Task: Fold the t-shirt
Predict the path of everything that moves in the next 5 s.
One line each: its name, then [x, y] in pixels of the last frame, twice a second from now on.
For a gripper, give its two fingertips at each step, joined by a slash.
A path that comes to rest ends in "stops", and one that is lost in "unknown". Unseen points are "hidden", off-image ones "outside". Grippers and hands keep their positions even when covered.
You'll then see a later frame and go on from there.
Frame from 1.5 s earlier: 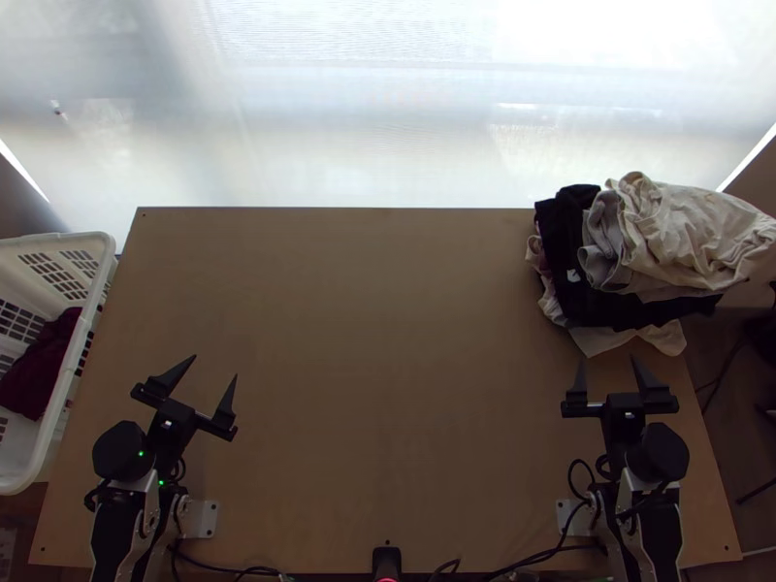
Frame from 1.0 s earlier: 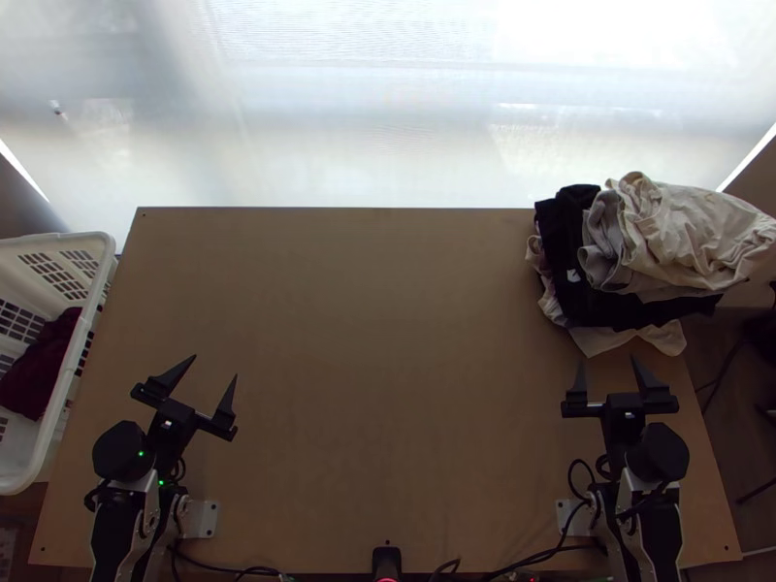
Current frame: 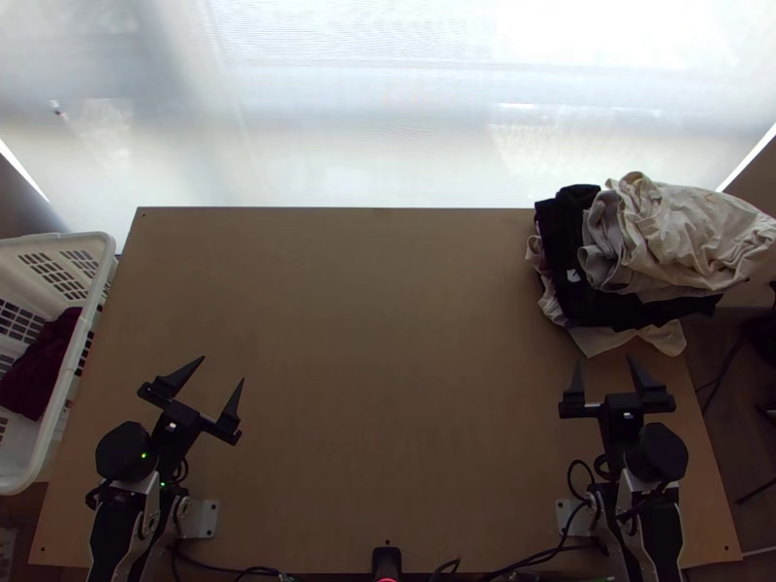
maroon t-shirt: [39, 366] [39, 366] [39, 366] [39, 366] [39, 366] [39, 366] [39, 366] [39, 366] [39, 365] [37, 355] [34, 317]
robot's left gripper: [212, 362]/[251, 386] [220, 364]/[258, 390] [193, 346]/[238, 365] [52, 328]/[105, 315] outside/[29, 356] outside/[23, 356] [22, 361]/[58, 359] [56, 352]/[71, 353] [70, 361]/[82, 362] [43, 349]/[45, 349] outside
robot's right gripper: [572, 359]/[625, 353] [573, 359]/[626, 354] [593, 354]/[648, 355] [629, 303]/[691, 307] [648, 260]/[719, 258] [648, 248]/[721, 245] [641, 244]/[714, 238] [637, 232]/[711, 222] [638, 231]/[712, 221] [640, 231]/[714, 220] [615, 246]/[684, 232]

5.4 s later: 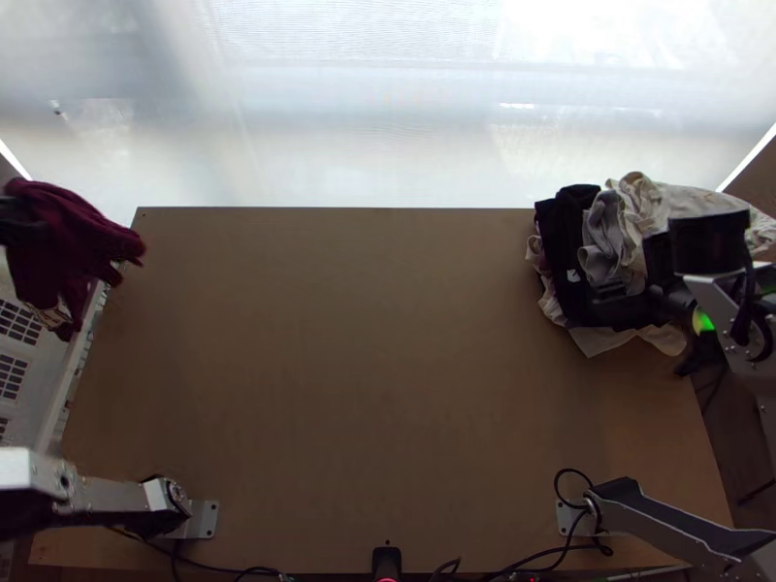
maroon t-shirt: [64, 249] [291, 341] [312, 340] [334, 340] [263, 349] [219, 354] [218, 354] [218, 354] [218, 354] [218, 354] [232, 354]
robot's left gripper: [26, 204]/[30, 204] [264, 272]/[267, 274] [471, 303]/[473, 307] [331, 281]/[332, 284] [114, 323]/[123, 330] [60, 332]/[111, 351] [104, 358]/[150, 374] [114, 370]/[158, 387] [100, 371]/[146, 388] [94, 375]/[141, 393] [91, 382]/[138, 398]
robot's right gripper: [604, 285]/[669, 269] [620, 353]/[683, 340] [644, 379]/[710, 379] [628, 383]/[690, 385] [560, 383]/[609, 370] [484, 382]/[522, 354] [396, 382]/[427, 346] [326, 372]/[355, 338] [277, 349]/[305, 321] [263, 351]/[286, 328] [270, 352]/[284, 338]

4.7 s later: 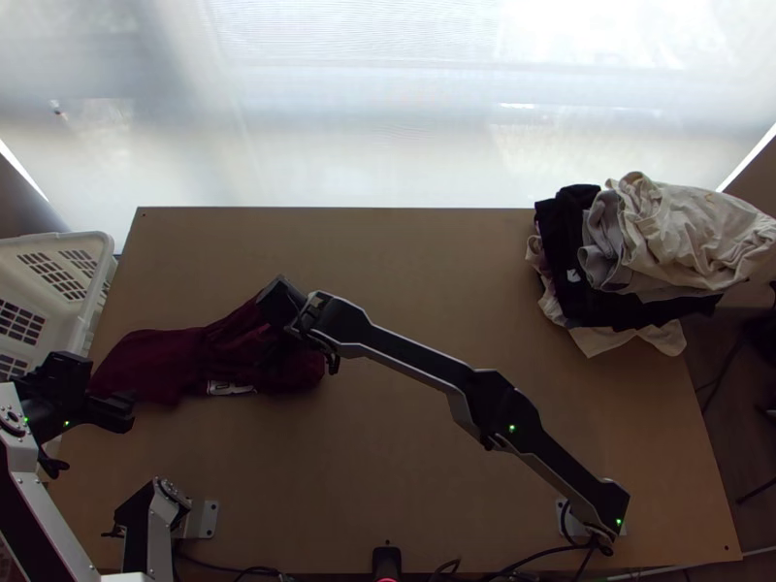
maroon t-shirt: [218, 354] [241, 355] [263, 355] [316, 360] [364, 369] [364, 369] [364, 369] [354, 361] [342, 368] [331, 388] [331, 388]
robot's left gripper: [93, 378]/[140, 395] [91, 383]/[138, 400] [97, 376]/[143, 394] [139, 357]/[180, 380] [220, 354]/[251, 385] [311, 352]/[332, 390] [336, 356]/[352, 389] [315, 339]/[317, 342] [201, 337]/[218, 351] [171, 363]/[207, 389] [249, 416]/[270, 447]
robot's right gripper: [264, 350]/[283, 332] [275, 354]/[283, 347] [303, 341]/[303, 340] [420, 369]/[420, 369] [481, 398]/[482, 398] [468, 398]/[468, 398] [464, 395]/[464, 395] [466, 396]/[466, 396] [466, 398]/[466, 398] [462, 395]/[462, 395] [454, 391]/[454, 391]

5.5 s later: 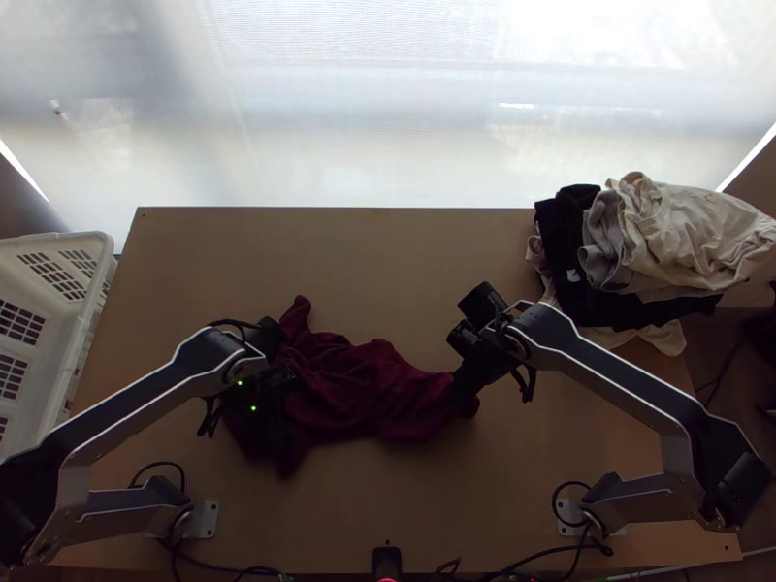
maroon t-shirt: [331, 388] [331, 388] [354, 367] [357, 368] [361, 370] [361, 370] [361, 370] [361, 370] [362, 370] [353, 370] [339, 371]
robot's left gripper: [266, 431]/[288, 458] [276, 446]/[278, 449] [249, 355]/[249, 355] [125, 319]/[125, 319] [154, 381]/[160, 383] [209, 373]/[235, 401] [245, 358]/[262, 399] [247, 357]/[258, 391] [248, 368]/[249, 369] [206, 353]/[206, 354] [123, 319]/[124, 319]
robot's right gripper: [453, 389]/[453, 389] [456, 389]/[456, 389] [492, 357]/[492, 357] [547, 330]/[547, 330] [524, 368]/[524, 368] [492, 397]/[492, 397] [491, 397]/[491, 397] [492, 395]/[492, 395] [491, 393]/[491, 393] [496, 392]/[496, 392] [533, 376]/[533, 376]

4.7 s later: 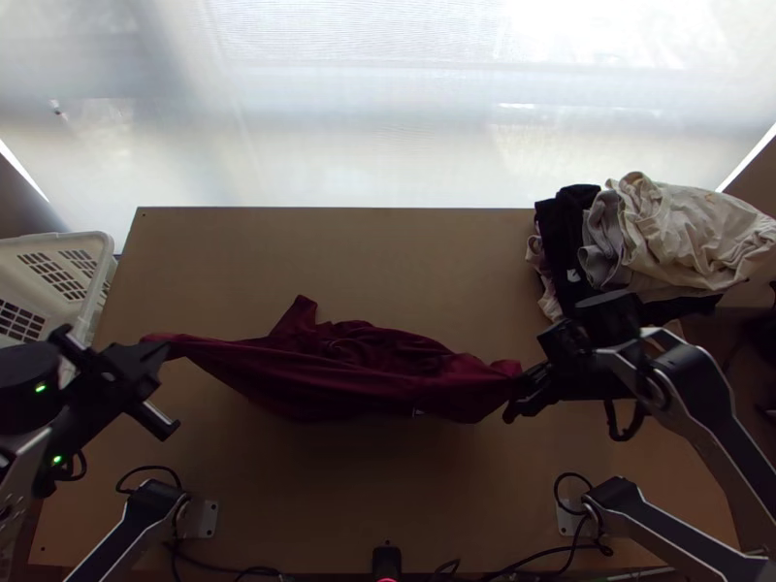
maroon t-shirt: [347, 370] [333, 372] [346, 397] [347, 354] [348, 312] [349, 269] [351, 284] [353, 298] [354, 306] stops
robot's left gripper: [174, 341]/[174, 342] [83, 308]/[85, 308] [44, 338]/[45, 338] [140, 230]/[140, 230] [195, 152]/[196, 152] [208, 146]/[208, 146] [221, 189]/[221, 189] [222, 225]/[222, 226] [229, 273]/[231, 274] [199, 265]/[231, 287] [199, 287]/[228, 320]
robot's right gripper: [506, 386]/[507, 386] [566, 368]/[566, 368] [630, 377]/[631, 377] [563, 255]/[563, 255] [503, 187]/[503, 187] [501, 158]/[501, 158] [484, 199]/[484, 199] [490, 227]/[490, 227] [480, 275]/[483, 274] [473, 292]/[508, 281] [467, 324]/[502, 304]

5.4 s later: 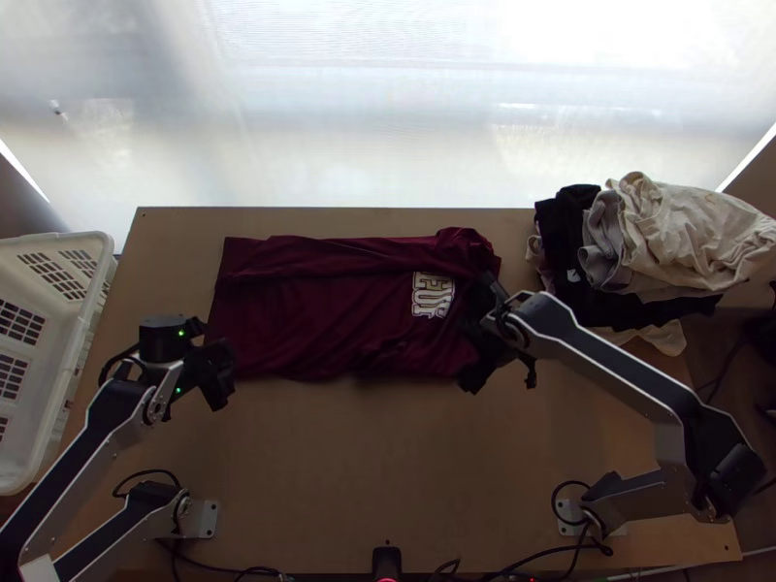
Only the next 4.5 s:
robot's left gripper: [216, 332]/[234, 370] [220, 331]/[237, 366] [225, 351]/[238, 389] [232, 361]/[238, 384] [227, 362]/[227, 362] [206, 355]/[206, 355] [181, 366]/[181, 366] [187, 325]/[187, 325] [191, 321]/[191, 321] [206, 302]/[206, 302]
robot's right gripper: [463, 382]/[491, 350] [461, 389]/[486, 359] [460, 389]/[484, 360] [462, 379]/[474, 364] [468, 371]/[468, 371] [503, 374]/[503, 374] [526, 392]/[526, 392] [511, 332]/[511, 332] [506, 312]/[506, 312] [483, 304]/[483, 304]

